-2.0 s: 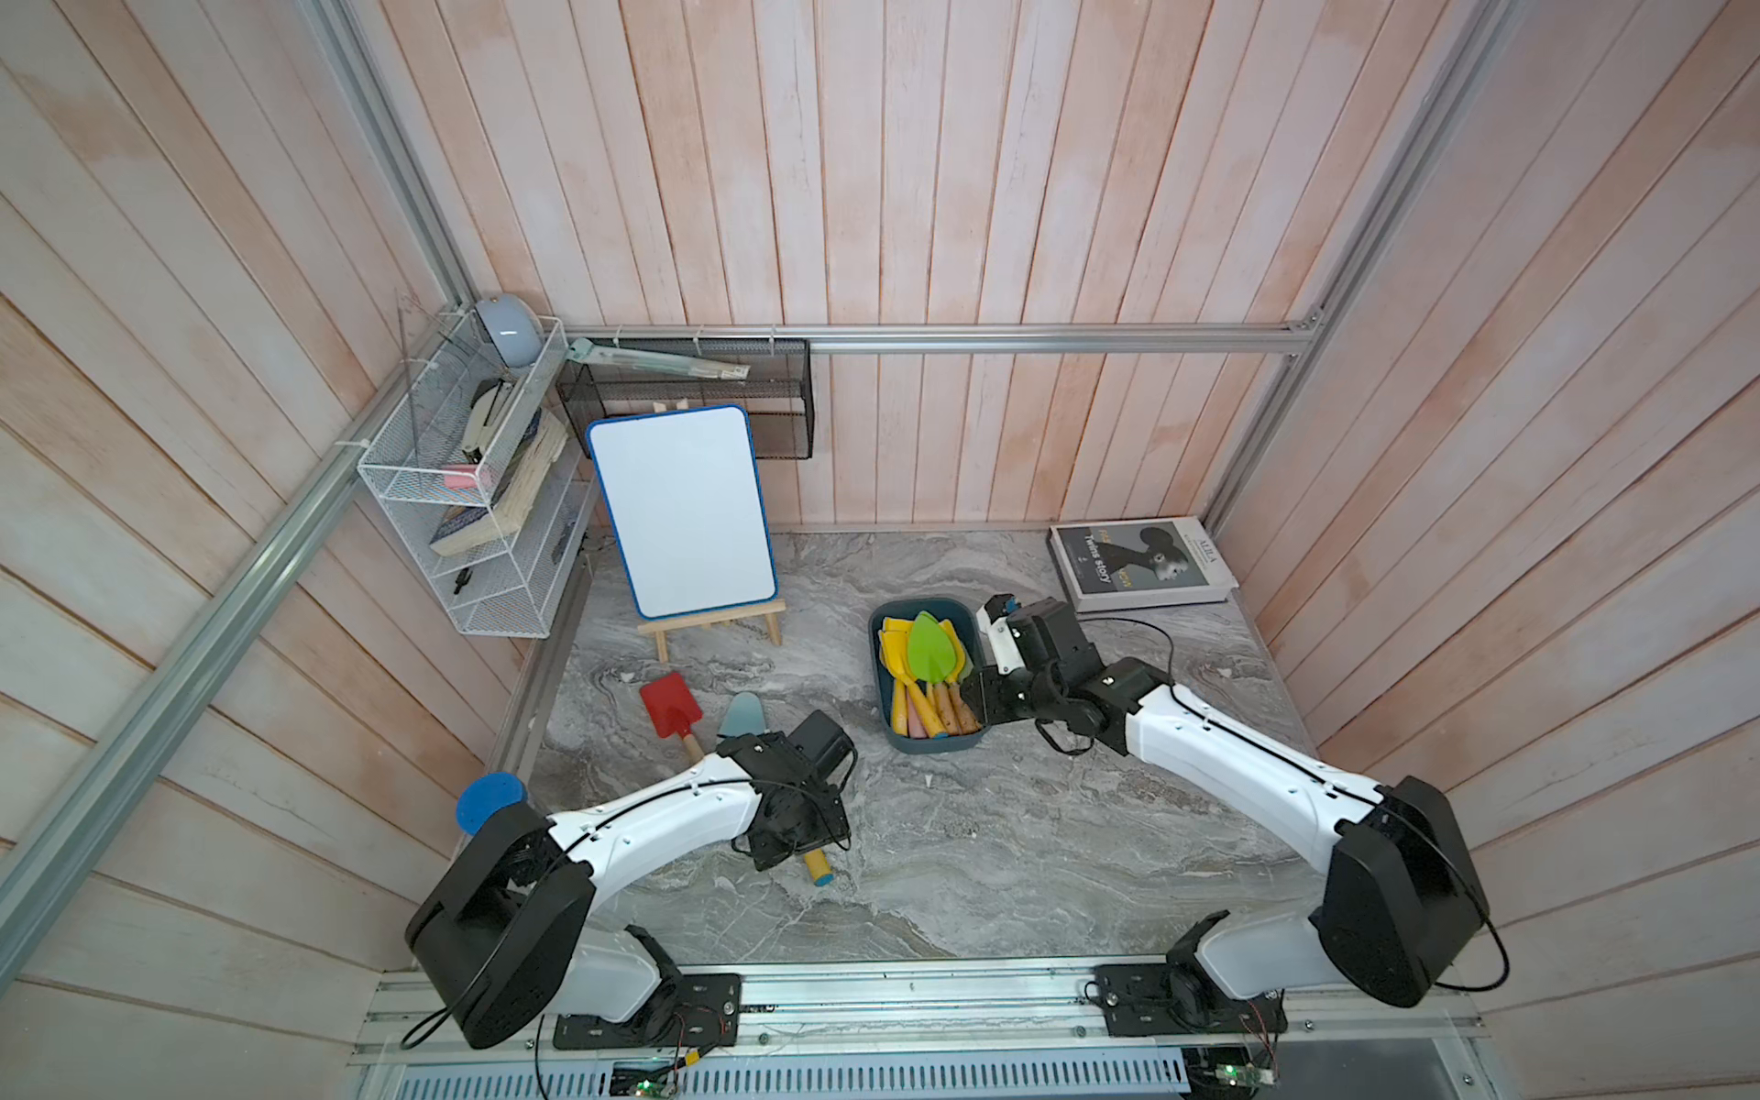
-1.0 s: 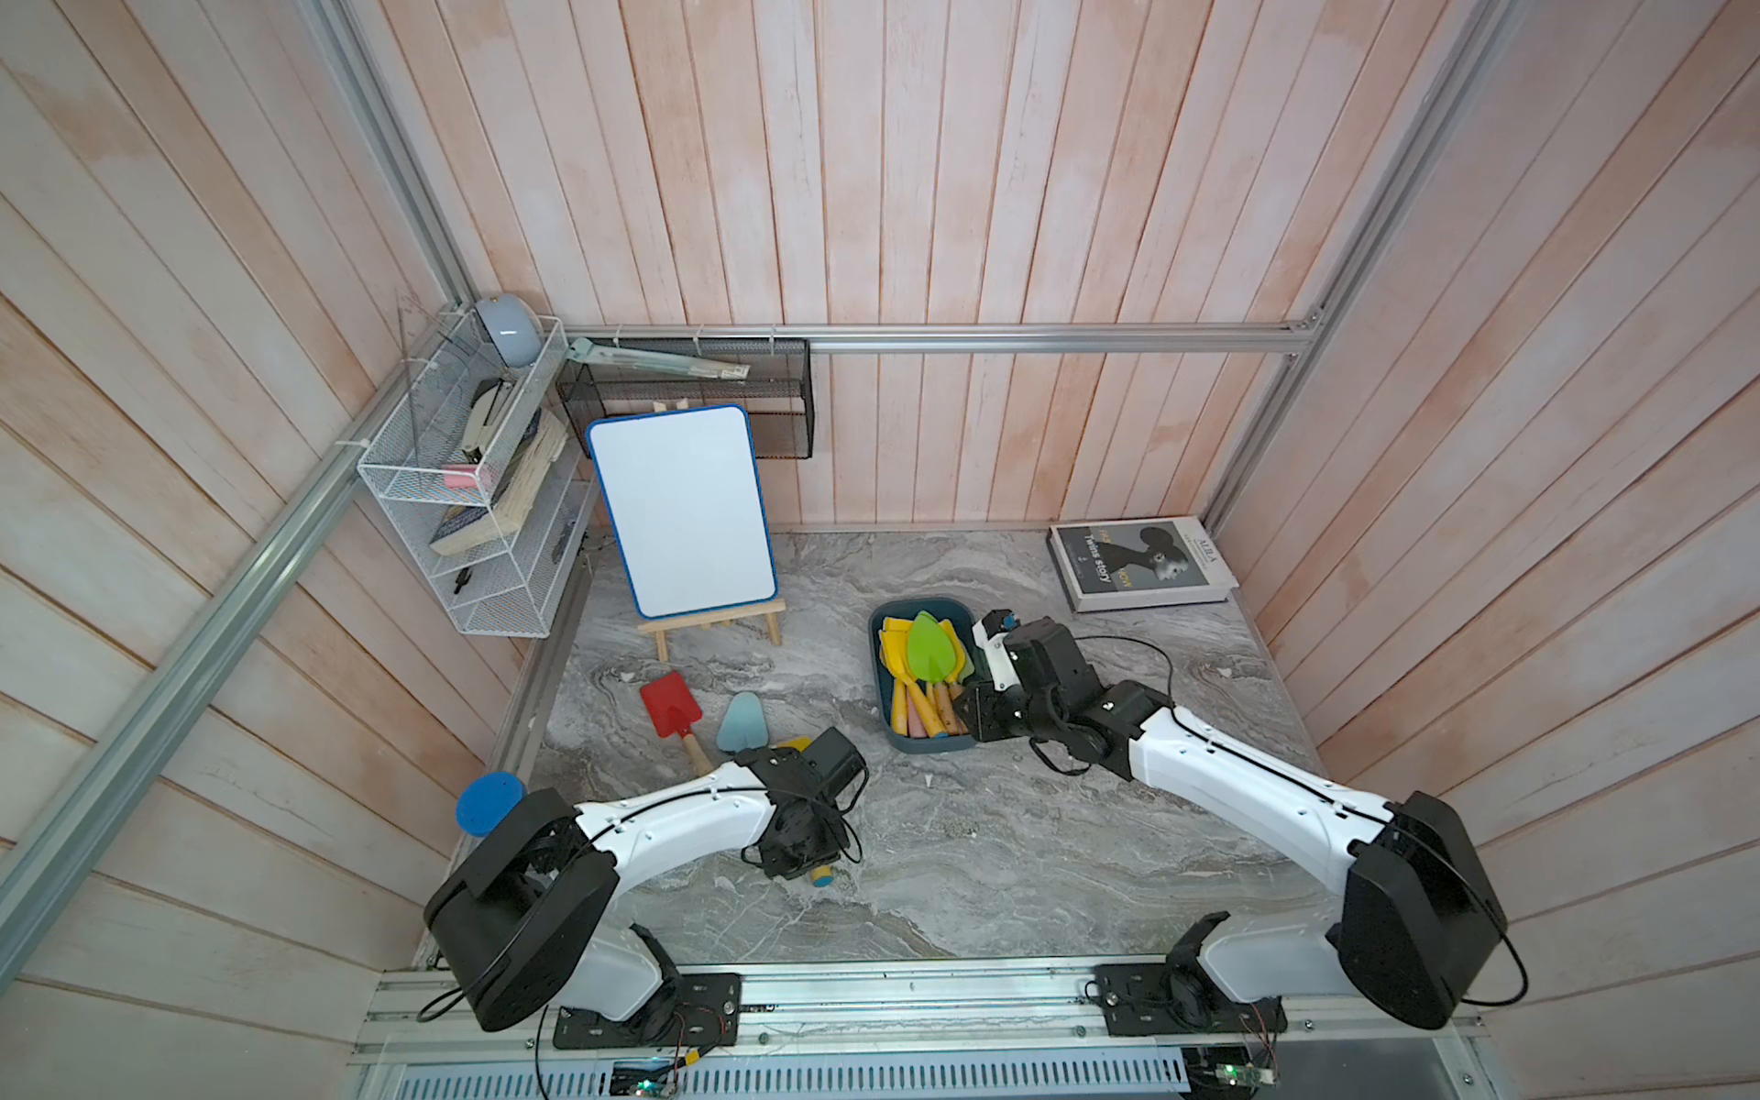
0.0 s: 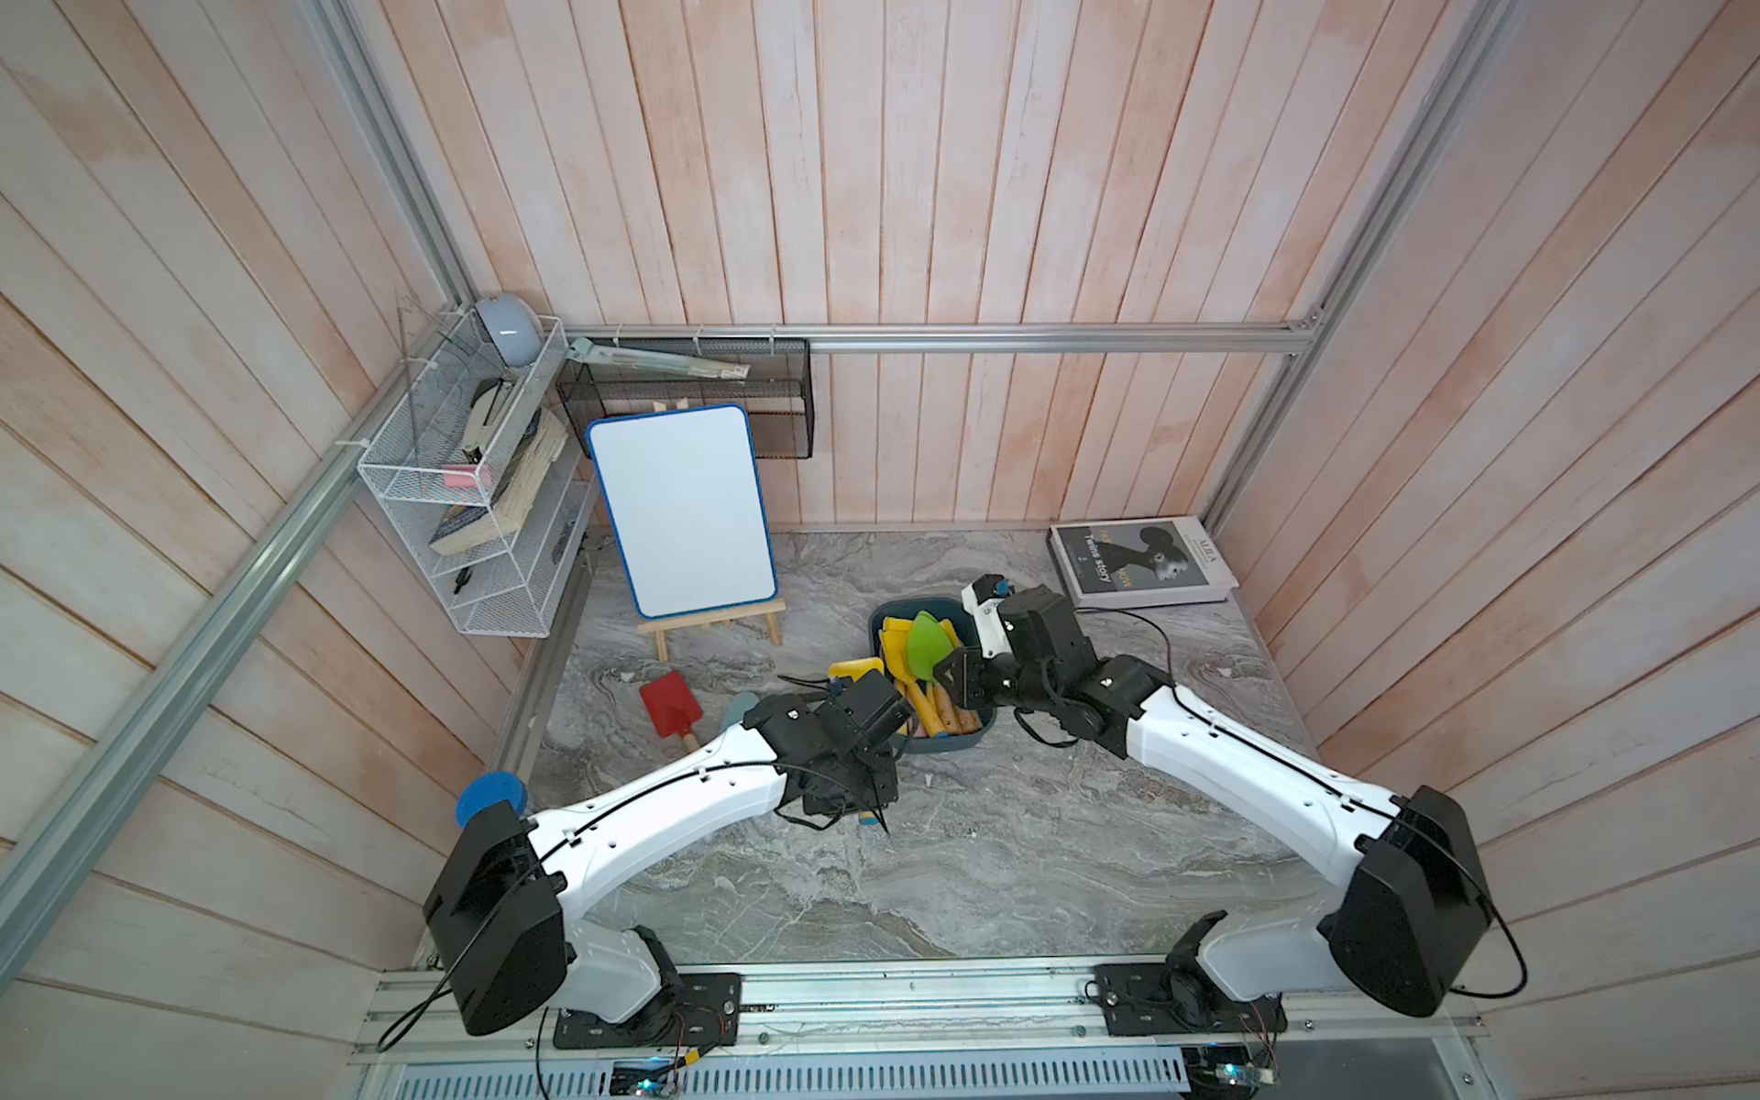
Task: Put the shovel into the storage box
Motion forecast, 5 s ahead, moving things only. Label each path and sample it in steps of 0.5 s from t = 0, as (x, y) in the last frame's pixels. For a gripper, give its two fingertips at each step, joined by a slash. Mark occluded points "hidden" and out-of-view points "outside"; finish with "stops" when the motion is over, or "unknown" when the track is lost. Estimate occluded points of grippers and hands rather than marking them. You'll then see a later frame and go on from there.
yellow shovel: (866, 729) (883, 712) (885, 709) (890, 707) (895, 702) (919, 690) (924, 664) (914, 644) (907, 650) stops
robot's left gripper: (861, 795)/(880, 792) (879, 777)/(897, 776) (883, 774)/(902, 773) (888, 772)/(907, 771) (893, 768)/(912, 767) (888, 756)/(938, 754) (874, 740)/(926, 738) (859, 740)/(909, 737) stops
robot's right gripper: (933, 671)/(951, 670) (904, 670)/(924, 667) (910, 673)/(931, 671) (913, 677)/(927, 676) (915, 673)/(917, 673) (932, 670)/(935, 670) (941, 640)/(944, 640) (926, 620)/(929, 620) (917, 629)/(920, 629) stops

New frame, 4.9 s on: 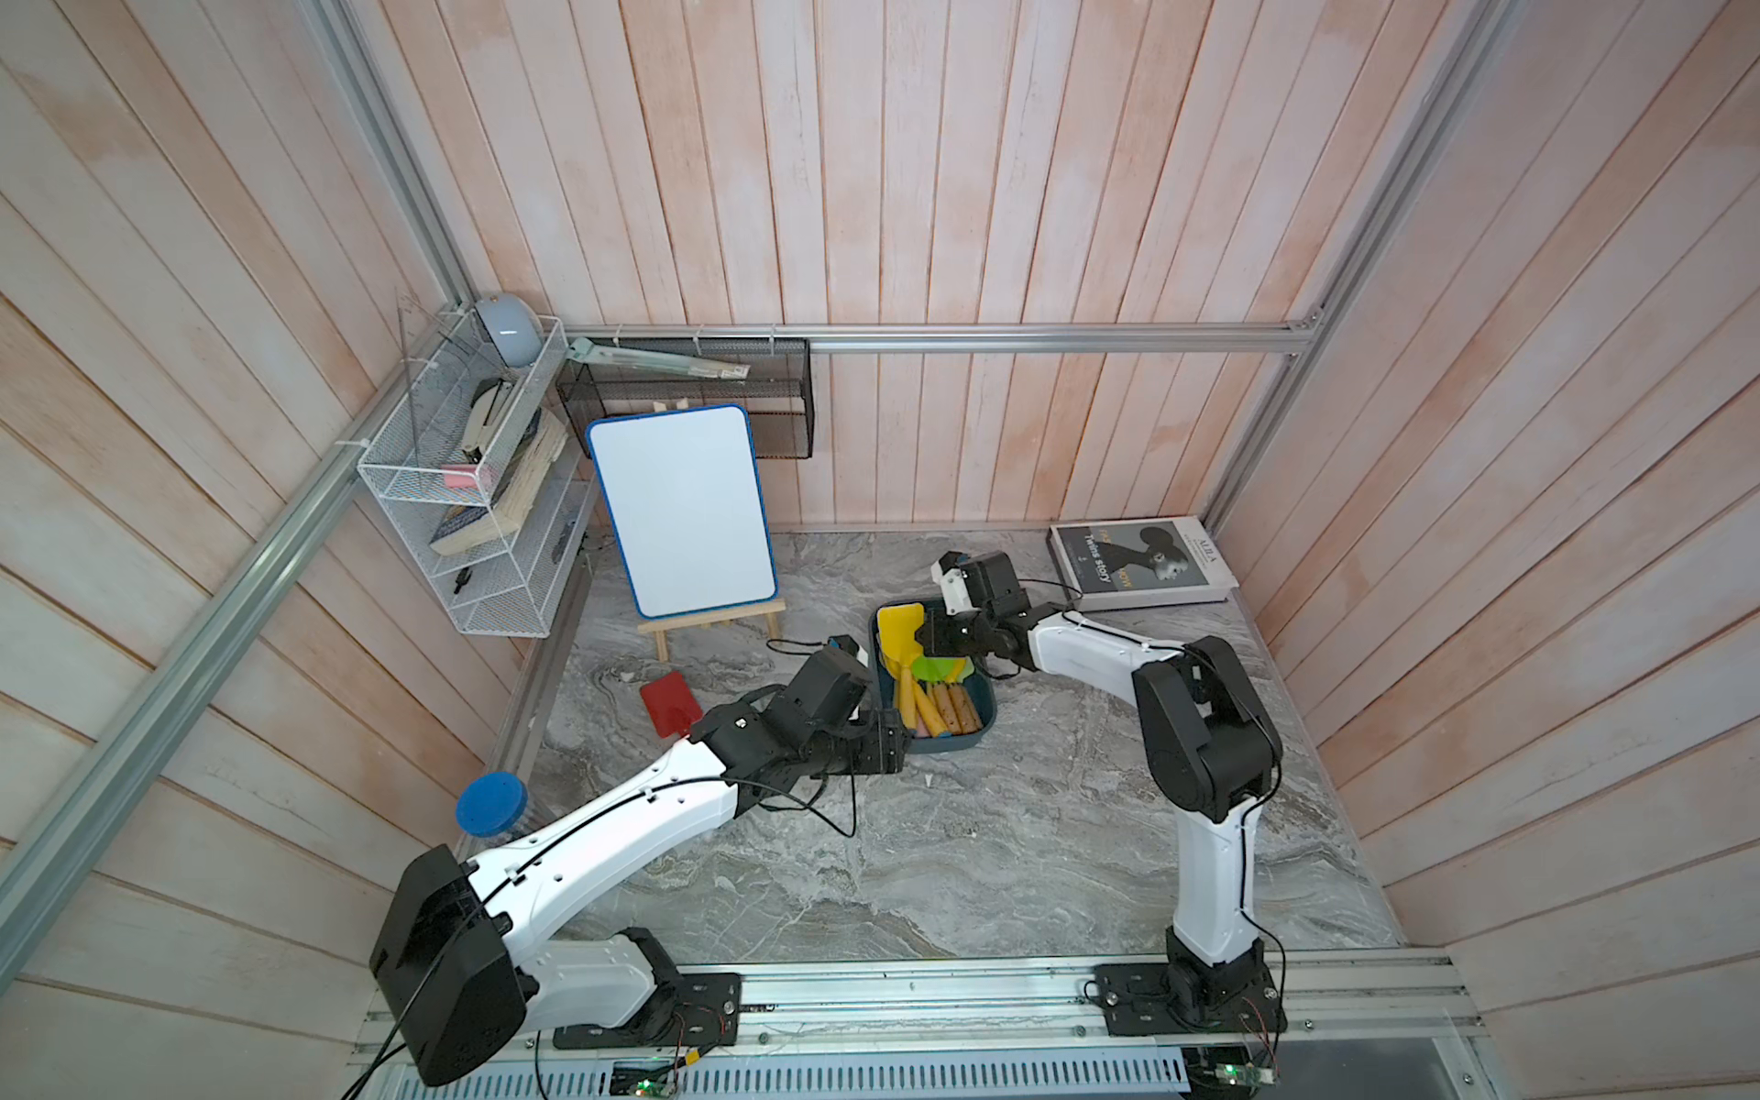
light blue shovel: hidden hidden (740, 745) (740, 745) hidden hidden hidden (814, 718) (845, 698) (868, 684) (878, 679)
robot's left gripper: (856, 742)/(907, 740) (839, 742)/(892, 738) (781, 737)/(834, 725) (733, 778)/(787, 763) (719, 796)/(773, 782) (726, 810)/(763, 801) (738, 803)/(756, 798) (791, 775)/(809, 772) (834, 761)/(852, 760) (861, 755)/(879, 755) (866, 755)/(883, 755)
robot's right gripper: (915, 636)/(917, 636) (917, 643)/(933, 643) (924, 617)/(946, 616) (934, 668)/(955, 665) (929, 684)/(950, 680) (930, 690)/(950, 687) (930, 692)/(950, 689) (921, 693)/(940, 690) (888, 682)/(903, 680) stops

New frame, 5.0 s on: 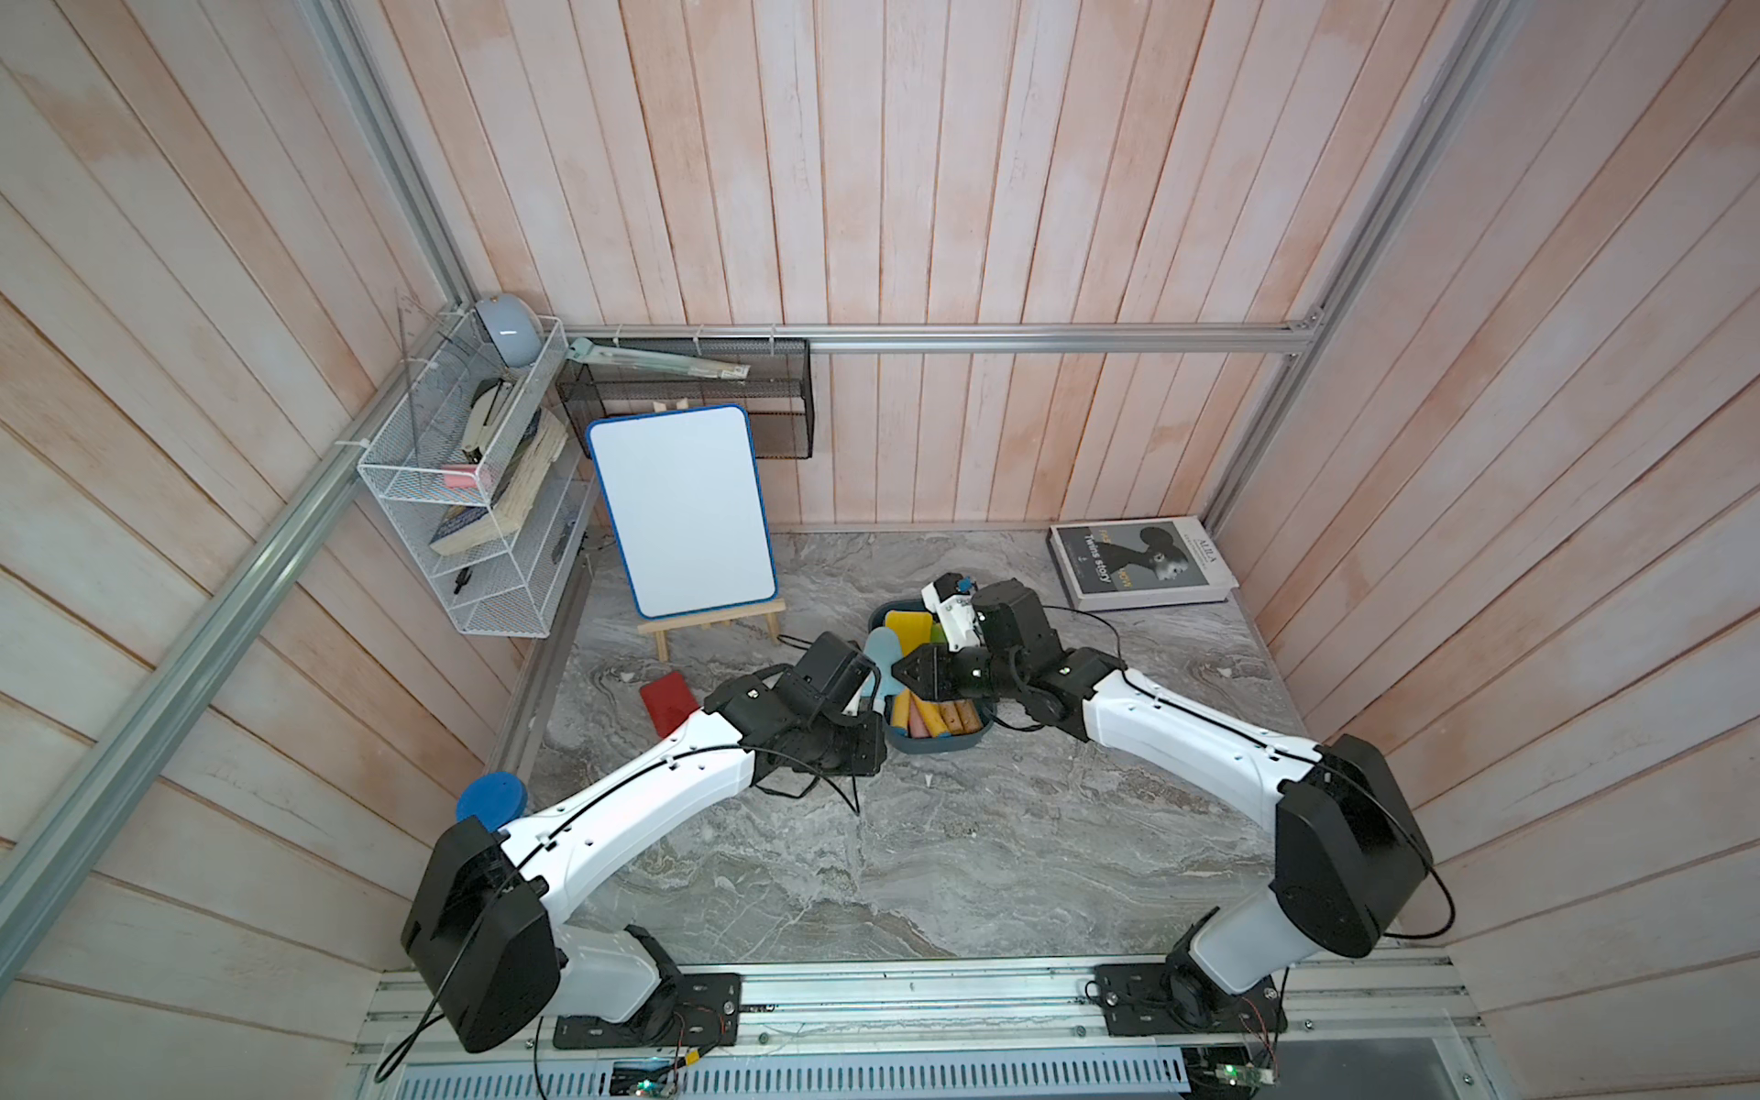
light blue shovel: (877, 679) (882, 679) (931, 664) (940, 656) (939, 652) (930, 658) stops
robot's left gripper: (865, 755)/(883, 755) (868, 754)/(892, 754) (869, 740)/(910, 739) (867, 740)/(909, 741) (865, 737)/(907, 737) (863, 736)/(906, 736) (862, 735)/(905, 736) (844, 747)/(890, 745) (809, 742)/(860, 737) (738, 735)/(792, 718) (677, 759)/(729, 735)
robot's right gripper: (891, 671)/(904, 670) (895, 667)/(898, 666) (946, 645)/(948, 645) (946, 625)/(948, 625) (945, 632)/(947, 631) (929, 638)/(932, 637) (932, 650)/(934, 649) (934, 652)/(941, 650) (932, 650)/(946, 647) (934, 646)/(951, 641) (926, 676)/(944, 669)

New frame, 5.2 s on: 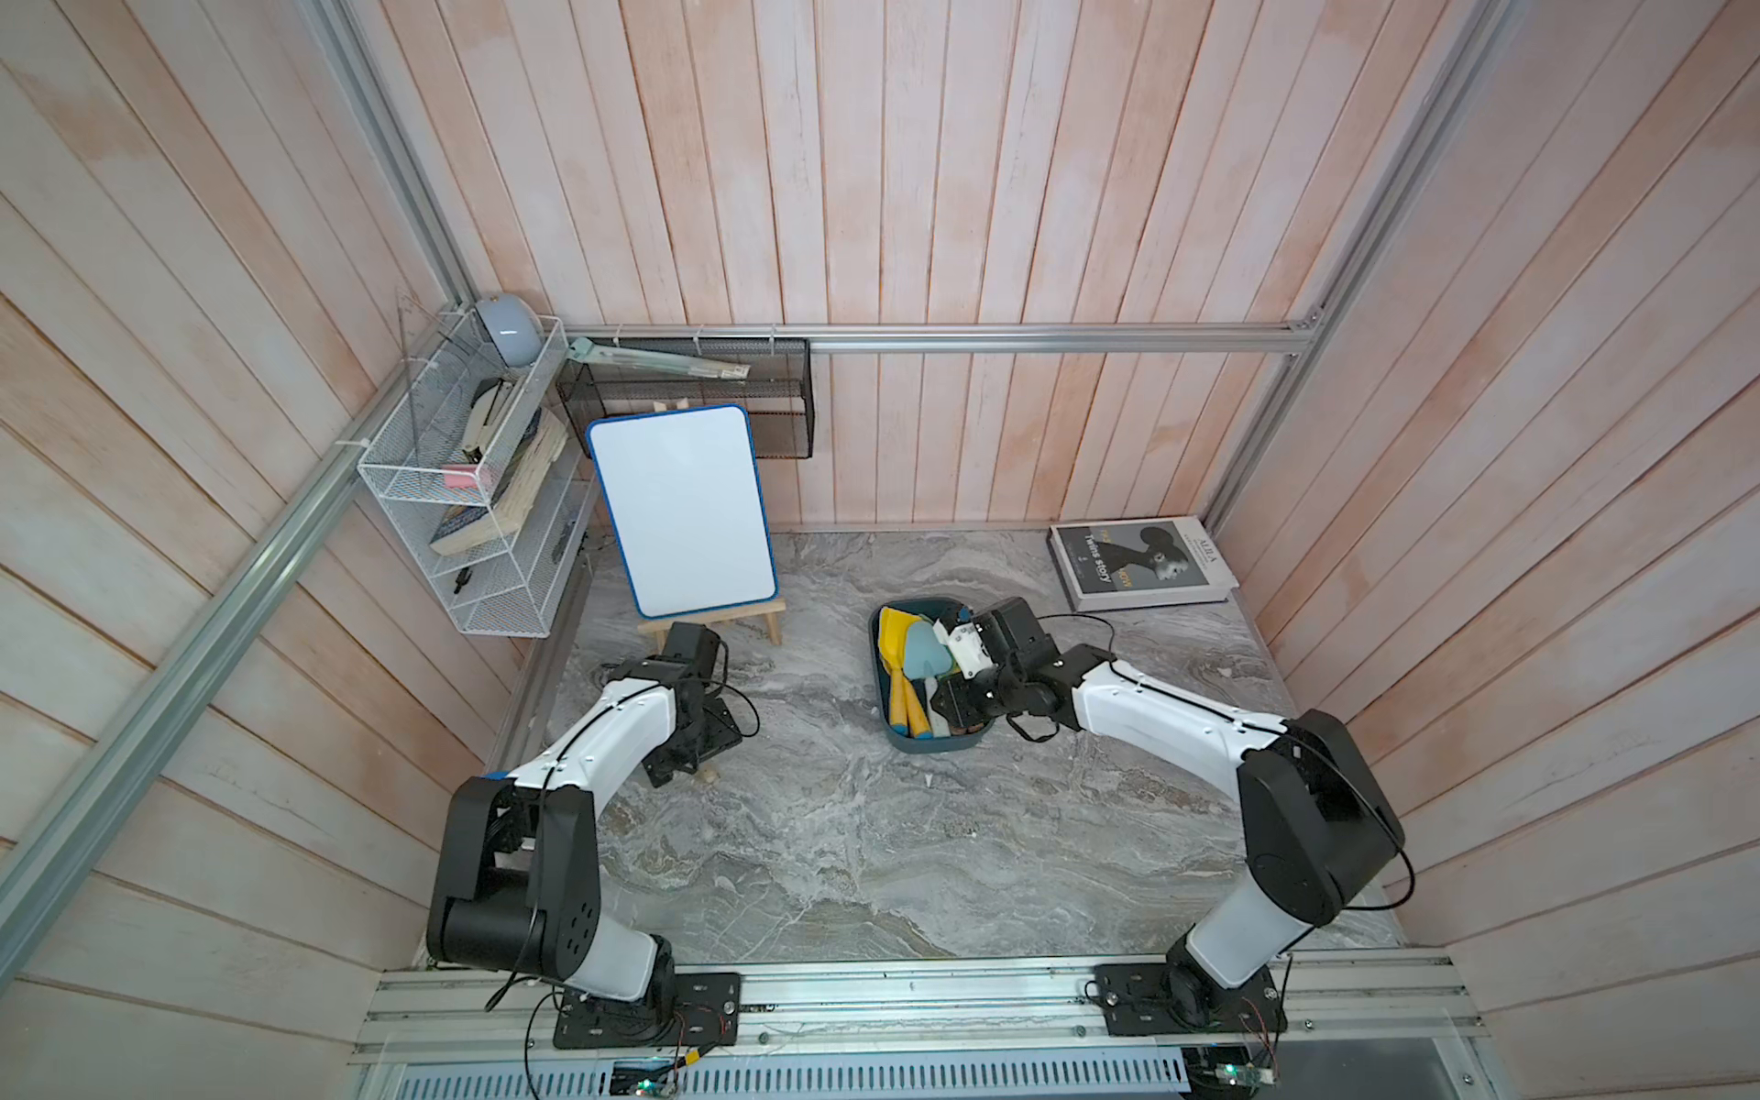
red shovel with wooden handle: (677, 715) hidden hidden hidden (783, 728) (827, 713) (864, 700) (868, 695) (875, 688) (903, 681) (938, 666)
robot's left gripper: (671, 770)/(721, 744) (700, 776)/(721, 764) (705, 773)/(719, 765) (726, 778)/(741, 770) (803, 792)/(819, 787) (856, 768)/(873, 764) (859, 768)/(875, 765) (864, 765)/(880, 762) (871, 760)/(887, 757) (871, 751)/(912, 743) (874, 746)/(918, 739)
robot's right gripper: (930, 705)/(948, 699) (927, 712)/(941, 707) (922, 715)/(935, 711) (910, 714)/(924, 710) (876, 677)/(890, 673) (867, 681)/(883, 679) (873, 676)/(890, 674) (882, 680)/(896, 679) (888, 675)/(892, 675) (908, 671)/(911, 671) (961, 644)/(964, 644)

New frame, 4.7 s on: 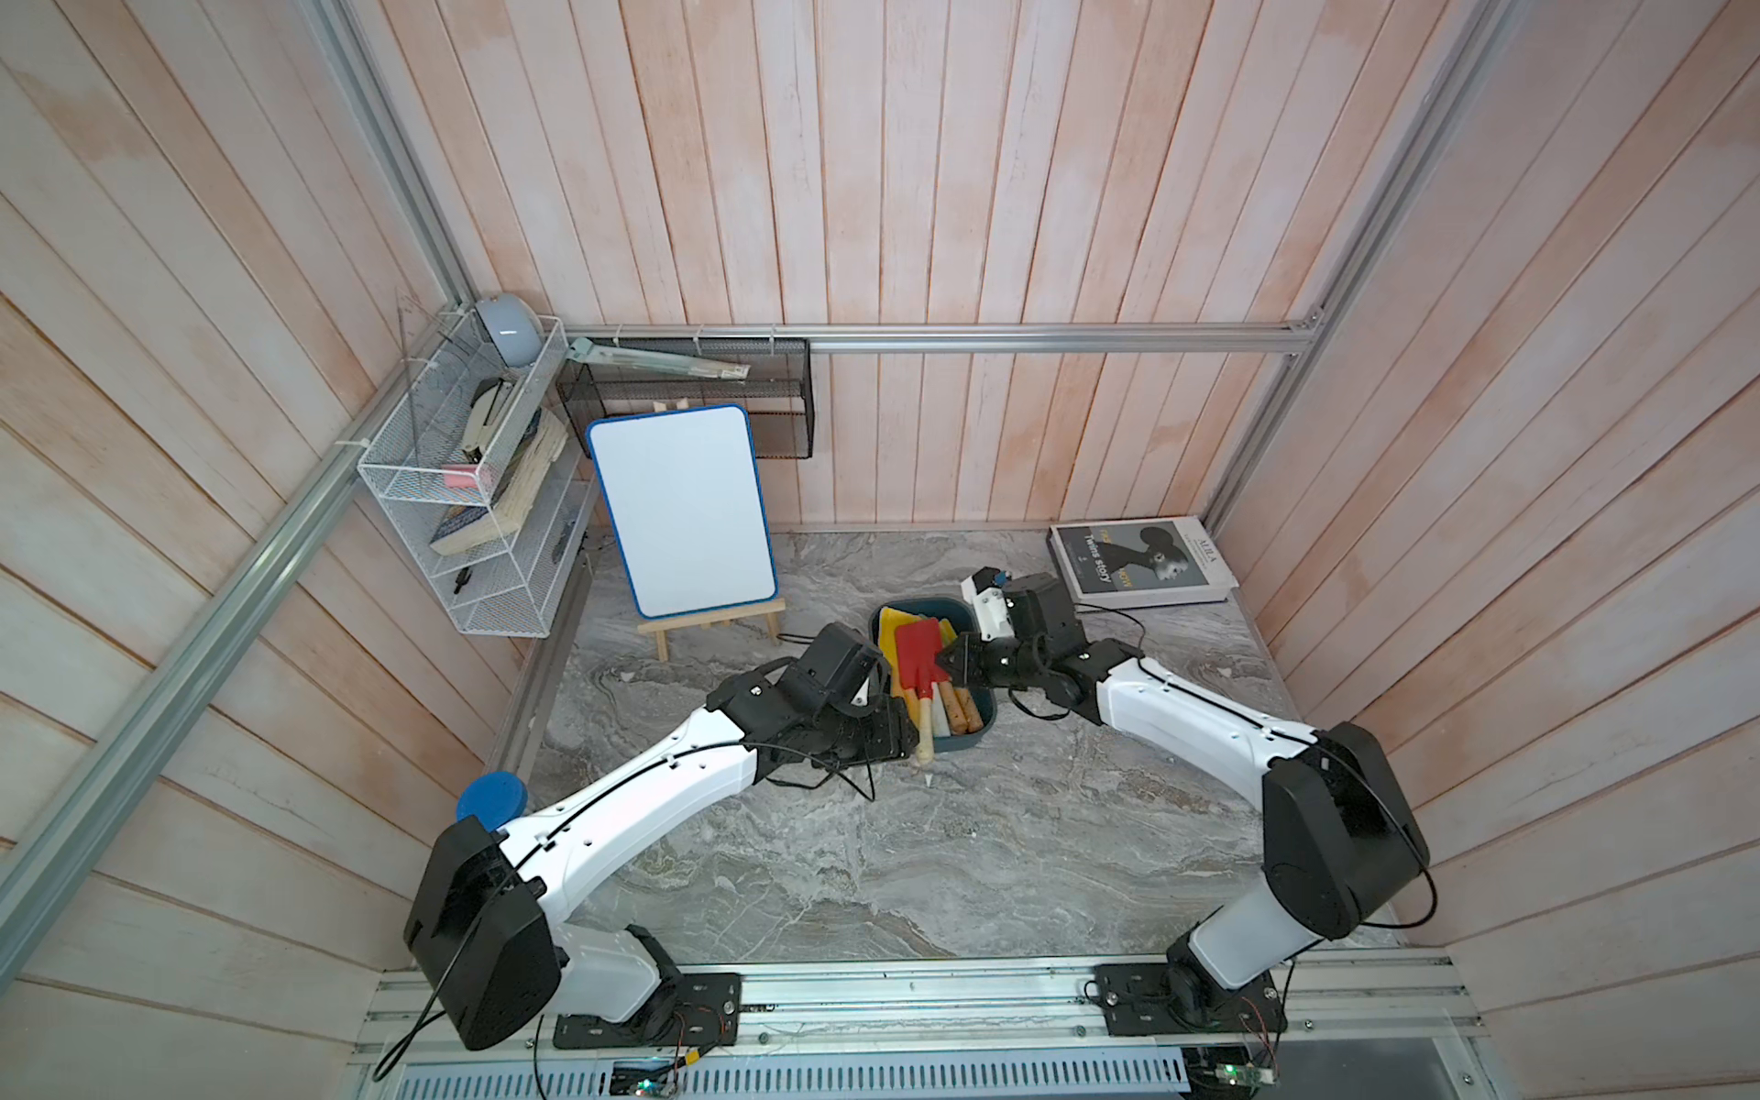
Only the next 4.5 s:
red shovel with wooden handle: (921, 679) (949, 657) stops
robot's left gripper: (874, 747)/(917, 739) (875, 746)/(920, 740) (879, 739)/(924, 733) (879, 739)/(923, 734) (879, 739)/(923, 735) (857, 723)/(908, 721) (648, 649)/(717, 622) (634, 714)/(706, 705) (642, 678)/(710, 673) (644, 662)/(711, 658)
robot's right gripper: (935, 659)/(939, 659) (961, 641)/(963, 641) (956, 640)/(958, 640) (955, 636)/(957, 636) (952, 637)/(960, 636) (956, 629)/(970, 628) (1026, 643)/(1084, 643) (1104, 684)/(1174, 687) (1126, 695)/(1196, 702) (1132, 659)/(1200, 668)

